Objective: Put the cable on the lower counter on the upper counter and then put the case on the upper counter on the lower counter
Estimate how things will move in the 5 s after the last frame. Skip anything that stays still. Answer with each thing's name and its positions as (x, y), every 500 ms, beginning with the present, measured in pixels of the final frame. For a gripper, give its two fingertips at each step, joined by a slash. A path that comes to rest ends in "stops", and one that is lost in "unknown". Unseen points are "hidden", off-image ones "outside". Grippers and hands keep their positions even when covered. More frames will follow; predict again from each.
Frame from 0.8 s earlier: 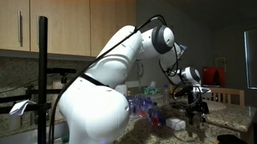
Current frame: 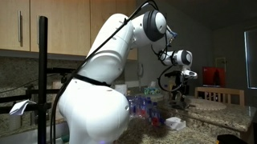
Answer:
black case with yellow zipper: (233, 142) (233, 142) (233, 142) (233, 142) (233, 142) (232, 142) (231, 142) (229, 142) (227, 141) (216, 138) (204, 134)
gripper: (182, 101)/(174, 100) (183, 96)/(176, 94) (215, 99)/(207, 96) outside/(250, 103) outside outside outside outside outside outside/(236, 142) (214, 138)/(219, 136)

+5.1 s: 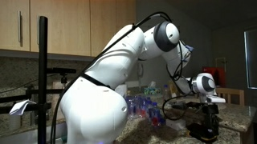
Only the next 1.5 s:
gripper: (212, 137)/(217, 135) (208, 122)/(211, 119) (202, 99)/(203, 96) (179, 86)/(177, 85)

